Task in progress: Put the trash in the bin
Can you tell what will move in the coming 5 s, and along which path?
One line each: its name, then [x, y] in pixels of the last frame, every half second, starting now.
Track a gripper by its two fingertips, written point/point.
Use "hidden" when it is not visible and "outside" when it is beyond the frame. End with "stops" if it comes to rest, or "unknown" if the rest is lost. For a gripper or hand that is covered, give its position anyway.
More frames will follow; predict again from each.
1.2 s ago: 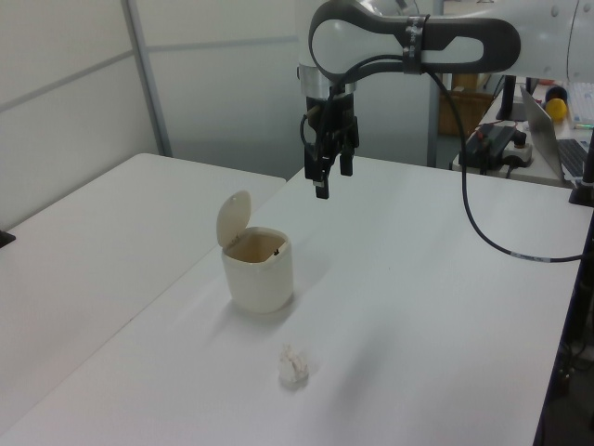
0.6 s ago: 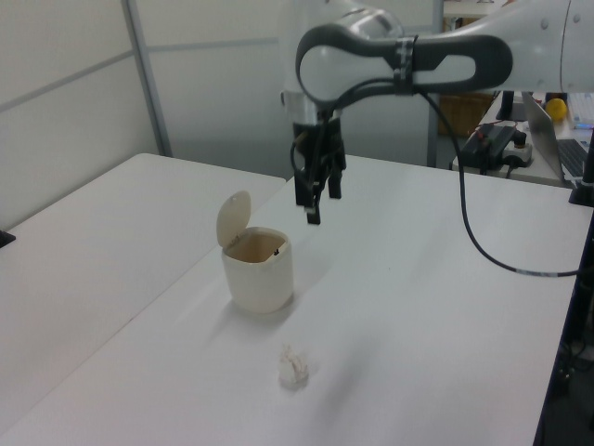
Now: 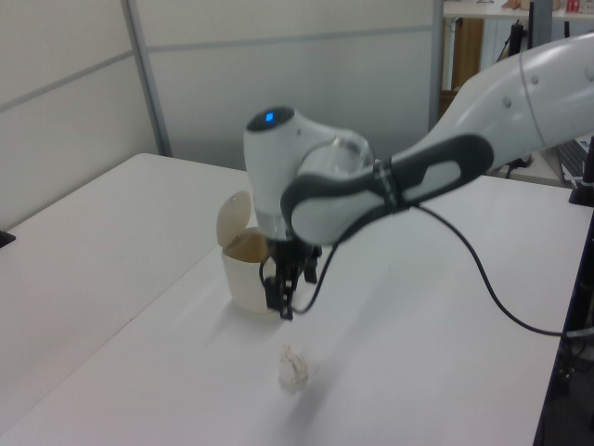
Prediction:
crumpled white paper: [293, 368] [293, 368] [294, 368] [286, 345] [267, 276] [271, 240] hidden hidden hidden hidden hidden
gripper: [311, 282]/[288, 315] [309, 322]/[289, 360] [308, 352]/[291, 392] [294, 350]/[285, 367] [268, 280]/[258, 291] [280, 230]/[269, 238] [281, 232]/[254, 251] [301, 233]/[271, 259] [341, 205]/[317, 232] [355, 188]/[333, 213] [356, 185]/[334, 210]

